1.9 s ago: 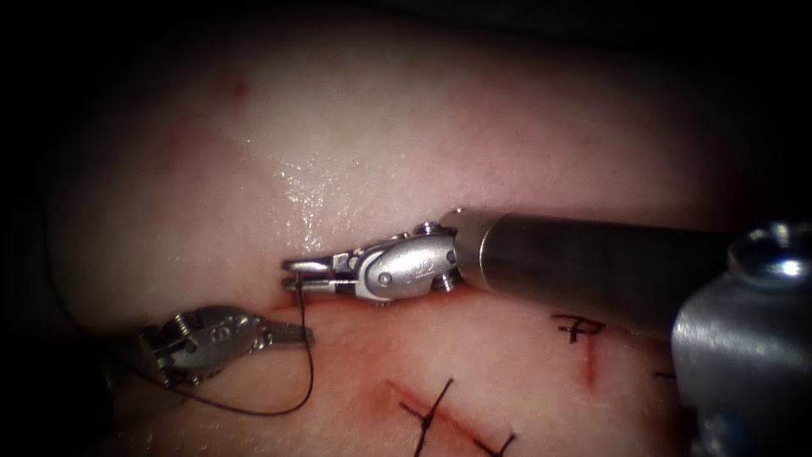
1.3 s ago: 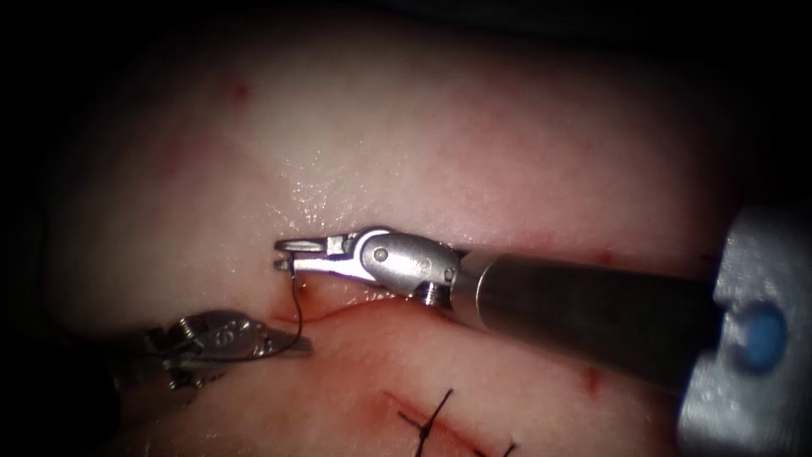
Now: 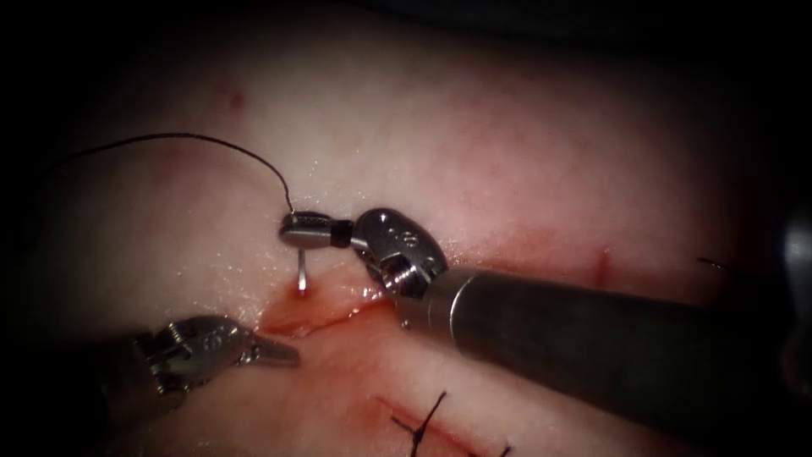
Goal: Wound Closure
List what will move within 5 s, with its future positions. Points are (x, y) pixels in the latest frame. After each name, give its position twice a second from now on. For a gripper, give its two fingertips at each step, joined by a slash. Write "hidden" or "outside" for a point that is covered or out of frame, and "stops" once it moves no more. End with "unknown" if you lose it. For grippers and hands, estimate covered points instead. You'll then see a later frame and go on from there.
curved suture needle: (301, 253) (301, 256) (299, 267) (297, 277) (299, 287) (303, 299) (309, 303) (315, 297) (316, 293) (317, 294) (308, 314)
black suture thread: (165, 135) (188, 107) (206, 90) (210, 98) (217, 100) (226, 98) (234, 90) (238, 75) (234, 71) (225, 40) (223, 86)
left gripper: (299, 353)/(298, 363) (293, 354)/(292, 366) (288, 357)/(286, 368) (290, 360)/(287, 370) (287, 352)/(286, 365) (281, 336)/(282, 356) (291, 325)/(294, 356) (319, 321)/(322, 366) (328, 311)/(328, 358) (336, 324)/(337, 341) (318, 346)/(316, 365)
right gripper: (283, 222)/(280, 235) (282, 226)/(279, 240) (281, 239)/(278, 251) (279, 252)/(276, 263) (281, 262)/(280, 272) (287, 270)/(287, 281) (313, 253)/(316, 265) (356, 207)/(365, 221) (351, 202)/(358, 218) (347, 190)/(344, 208) (345, 203)/(339, 228)

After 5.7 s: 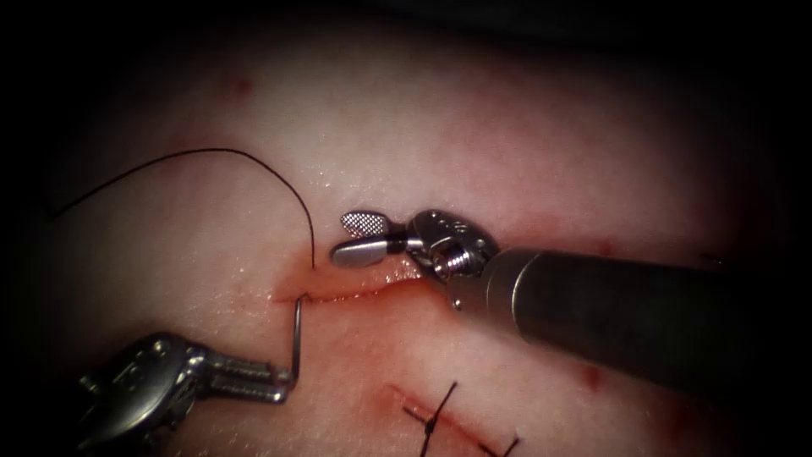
curved suture needle: (297, 343) (280, 238) (306, 239) (338, 267) (345, 272) (350, 275) (351, 282) (358, 282) (336, 285) (334, 289) (339, 293)
black suture thread: (221, 150) (226, 178) (246, 192) (264, 198) (267, 199) (269, 199) (269, 199) (270, 199) (264, 196) (251, 200) (237, 206)
left gripper: (293, 376)/(285, 399) (292, 291)/(291, 316) (325, 298)/(325, 318) (360, 330)/(360, 347) (367, 335)/(367, 352) (374, 338)/(374, 355) (375, 345)/(375, 363) (354, 307)/(361, 411) (310, 324)/(312, 359) (309, 319)/(306, 329) (318, 303)/(313, 311)
right gripper: (341, 221)/(331, 256) (364, 226)/(361, 252) (363, 240)/(368, 260) (349, 247)/(357, 264) (339, 253)/(346, 270) (327, 260)/(335, 278) (327, 275)/(328, 284) (332, 269)/(332, 276) (312, 250)/(312, 261) (310, 245)/(310, 259) (315, 242)/(315, 260)

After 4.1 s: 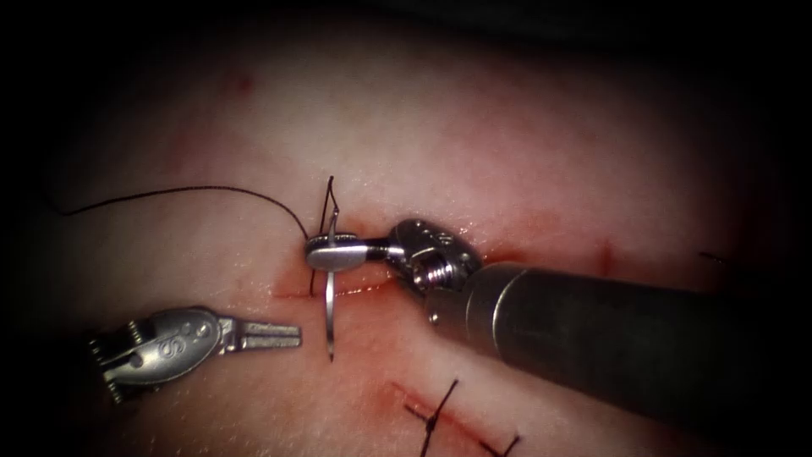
curved suture needle: (330, 286) (335, 290) (336, 292) (319, 283) (309, 278) (299, 272) (291, 275) (300, 274) (312, 269) (312, 275) (312, 279)
black suture thread: (263, 196) (249, 201) (234, 207) (215, 217) (210, 227) (209, 238) (207, 238) (214, 231) (221, 227) stops
left gripper: (301, 331)/(301, 343) (311, 316)/(308, 325) (315, 303)/(310, 311) (300, 302)/(296, 310) (294, 303)/(288, 312) (290, 303)/(282, 314) (281, 305)/(275, 316) (276, 317)/(276, 331) (310, 368)/(310, 379) (310, 372)/(310, 383) (310, 376)/(310, 386)
right gripper: (307, 246)/(307, 258) (311, 244)/(311, 259) (312, 241)/(312, 258) (299, 232)/(301, 249) (292, 231)/(293, 250) (285, 233)/(286, 253) (278, 239)/(277, 260) (288, 236)/(286, 256) (295, 228)/(295, 247) (293, 233)/(293, 249) (292, 237)/(291, 251)

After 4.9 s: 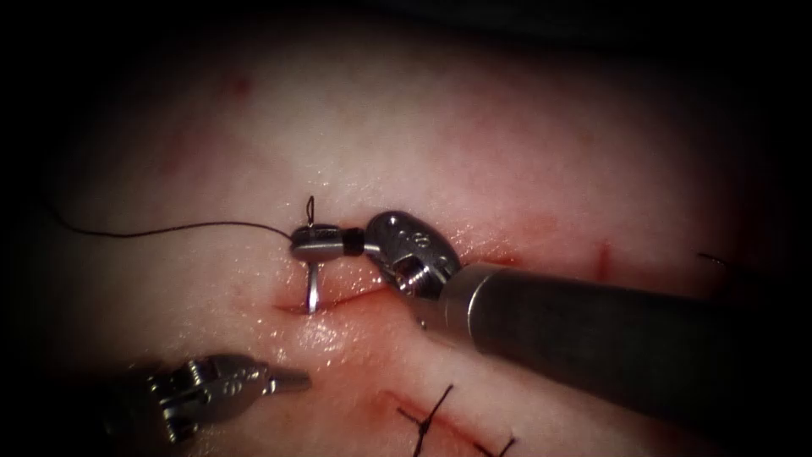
curved suture needle: (312, 279) (314, 279) (314, 279) (310, 286) (310, 291) (301, 292) (287, 296) (278, 302) (277, 308) (262, 323) (268, 329)
black suture thread: (222, 223) (224, 220) (226, 218) (225, 220) (223, 240) (215, 260) (199, 279) (188, 294) (187, 305) (178, 317) (184, 318)
left gripper: (310, 376)/(310, 386) (313, 375)/(313, 386) (315, 375)/(315, 386) (309, 380)/(309, 390) (298, 384)/(298, 394) (292, 388)/(292, 399) (271, 396)/(271, 407) (258, 401)/(258, 413) (263, 402)/(263, 414) (263, 406)/(263, 417) (261, 408)/(261, 419)
right gripper: (292, 237)/(291, 251) (295, 236)/(293, 249) (296, 236)/(293, 249) (290, 246)/(287, 256) (294, 260)/(292, 269) (283, 264)/(281, 273) (267, 267)/(265, 277) (257, 271)/(254, 281) (254, 277)/(252, 287) (234, 286)/(232, 297) (243, 288)/(239, 301)

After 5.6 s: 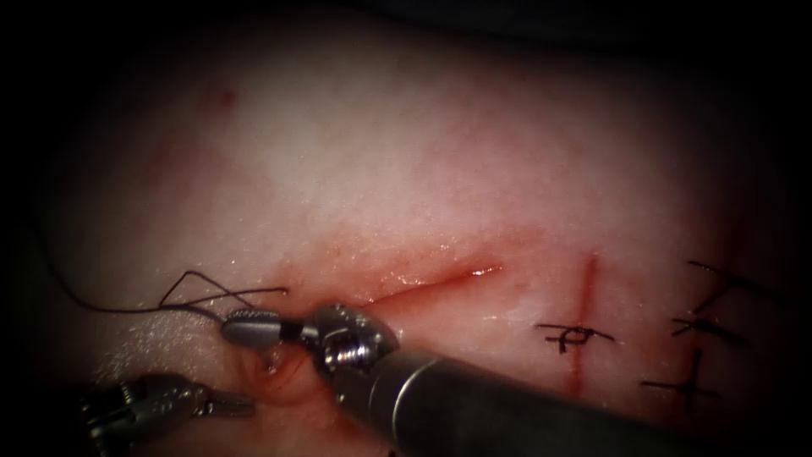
curved suture needle: (263, 343) (263, 316) (263, 290) (263, 280) (263, 281) (263, 281) (263, 281) (266, 280) (277, 278) (280, 286) (276, 301)
black suture thread: (171, 305) (174, 293) (178, 280) (179, 275) (179, 276) (179, 278) (177, 278) (177, 274) (184, 268) (186, 269) (182, 275)
right gripper: (226, 319)/(223, 331) (258, 284)/(256, 306) (290, 250)/(289, 281) (264, 273)/(263, 321) (235, 271)/(233, 326) (225, 240)/(222, 294) (214, 242)/(211, 294) (210, 247)/(204, 272) (231, 240)/(226, 256) (238, 245)/(234, 259) (232, 261)/(228, 274)

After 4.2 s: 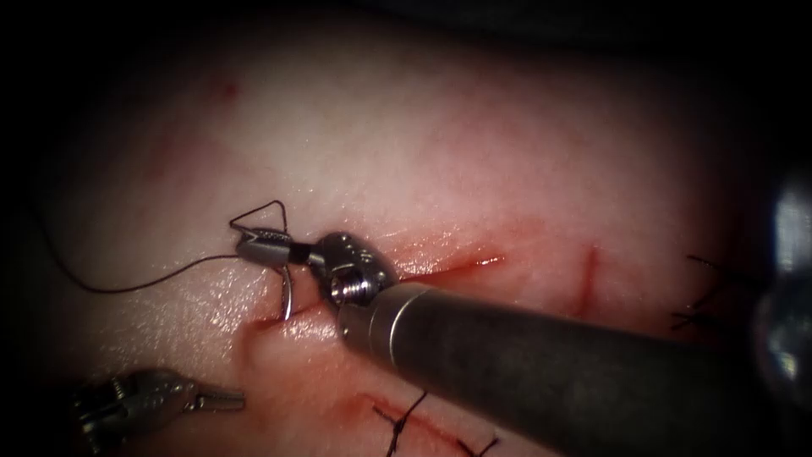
curved suture needle: (283, 277) (279, 292) (274, 307) (270, 322) (259, 337) (248, 351) (257, 338) (267, 311) (277, 283) stops
black suture thread: (188, 265) (184, 271) (180, 277) (176, 283) (185, 286) (197, 285) (198, 282) (194, 277) (190, 271) stops
right gripper: (241, 236)/(237, 250) (236, 251)/(231, 265) (230, 267)/(225, 281) (225, 282)/(219, 296) (209, 301)/(202, 315) (192, 318)/(184, 333) (208, 302)/(199, 323) (236, 275)/(223, 310) (263, 247)/(248, 296) (263, 242)/(249, 283) (255, 242)/(245, 270)

